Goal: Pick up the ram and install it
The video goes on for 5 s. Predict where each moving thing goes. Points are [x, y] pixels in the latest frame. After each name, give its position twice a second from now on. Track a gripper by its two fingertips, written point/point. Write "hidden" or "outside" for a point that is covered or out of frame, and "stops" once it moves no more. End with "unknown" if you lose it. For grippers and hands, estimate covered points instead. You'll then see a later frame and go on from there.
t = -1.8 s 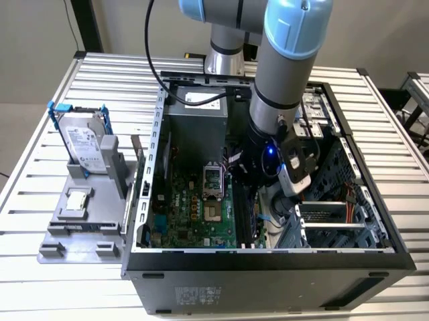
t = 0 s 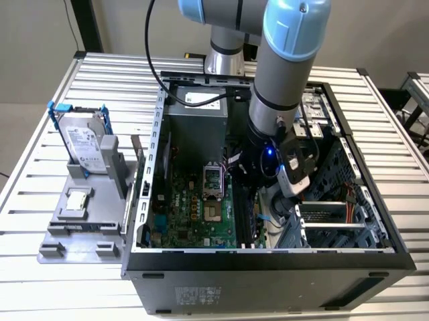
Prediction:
gripper: [210, 163]/[210, 163] [210, 163]/[210, 163] [210, 163]/[210, 163] [210, 163]/[210, 163] [209, 164]/[209, 164] [209, 164]/[209, 164] [209, 165]/[209, 165] [209, 165]/[209, 165] [209, 165]/[209, 165] [226, 155]/[193, 168] [226, 154]/[194, 166]

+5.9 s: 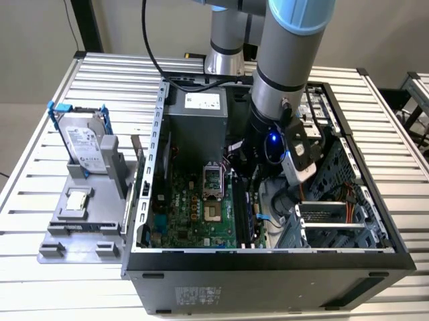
gripper: [229, 146]/[195, 158] [211, 156]/[211, 156] stops

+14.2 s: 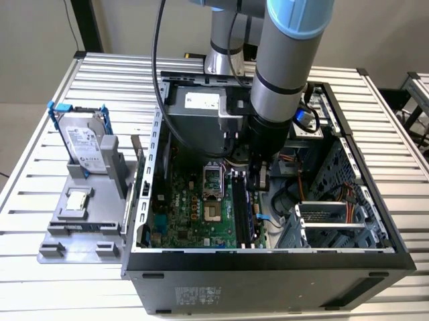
gripper: [210, 156]/[210, 156] [210, 157]/[210, 157] [210, 157]/[210, 157] [210, 157]/[210, 157] [213, 161]/[213, 161] [213, 162]/[213, 162] [213, 164]/[213, 164] stops

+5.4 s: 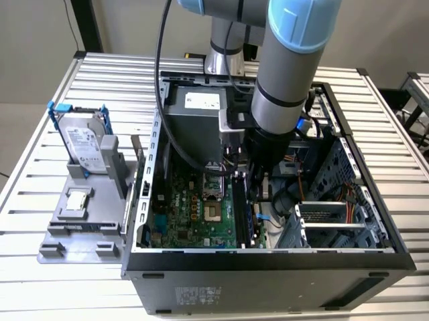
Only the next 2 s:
gripper: [213, 163]/[213, 163] [214, 160]/[214, 160] [215, 157]/[215, 157] [216, 152]/[216, 152] [217, 147]/[217, 147]

